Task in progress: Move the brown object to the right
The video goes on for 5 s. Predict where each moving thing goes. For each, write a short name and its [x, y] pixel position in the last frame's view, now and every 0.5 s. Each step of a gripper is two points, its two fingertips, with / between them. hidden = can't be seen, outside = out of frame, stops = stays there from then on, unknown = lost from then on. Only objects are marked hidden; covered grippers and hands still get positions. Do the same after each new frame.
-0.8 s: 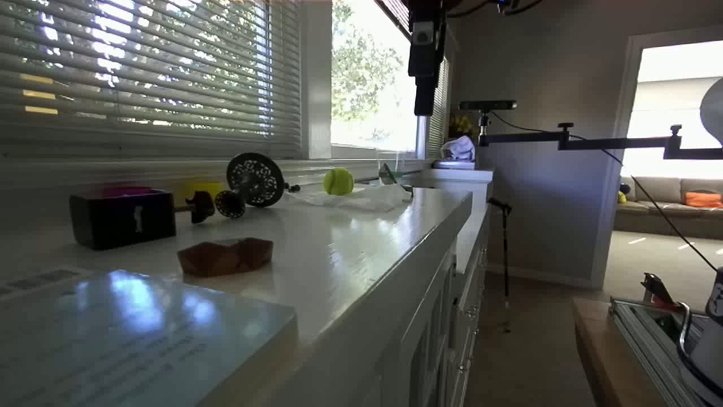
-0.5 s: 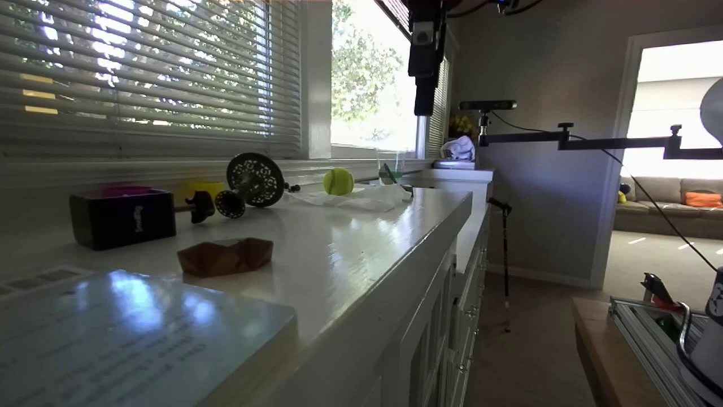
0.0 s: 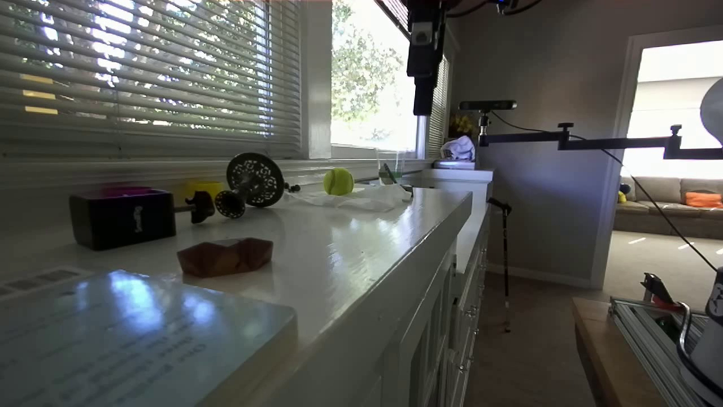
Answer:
brown faceted wooden block: [226, 258] [226, 258] [226, 258] [226, 258] [226, 258] [226, 258] [222, 255] [227, 242] [293, 170] [348, 138] [377, 133]
gripper: [422, 115]/[418, 81] [372, 114]/[379, 90] [319, 148]/[342, 146] [257, 181]/[269, 202] [228, 188]/[238, 217] [237, 222]/[250, 262] [231, 251]/[236, 272] [230, 243]/[231, 254] [294, 172]/[291, 175] [351, 140]/[347, 140] [382, 138]/[376, 138]

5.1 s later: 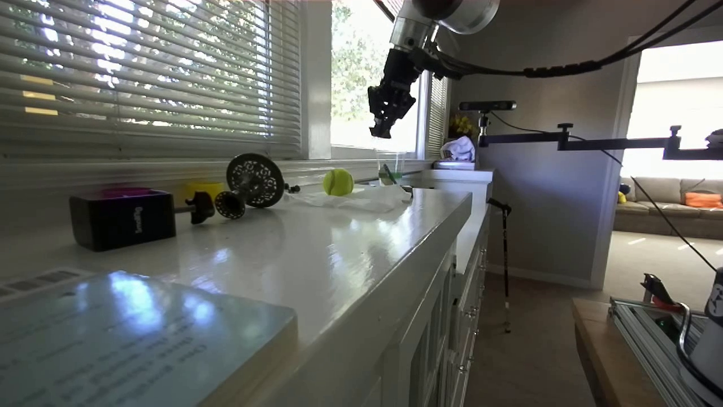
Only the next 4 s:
brown faceted wooden block: [381, 132] [394, 129] [395, 130] [385, 137] [386, 144] [390, 163] [392, 172] stops
gripper: [384, 136]/[378, 135] [403, 126]/[395, 126] [400, 132]/[392, 132] [386, 139]/[378, 139] [392, 143]/[384, 143] [392, 151]/[376, 151] [393, 116]/[361, 115] [367, 97]/[332, 93] [348, 101]/[319, 93]

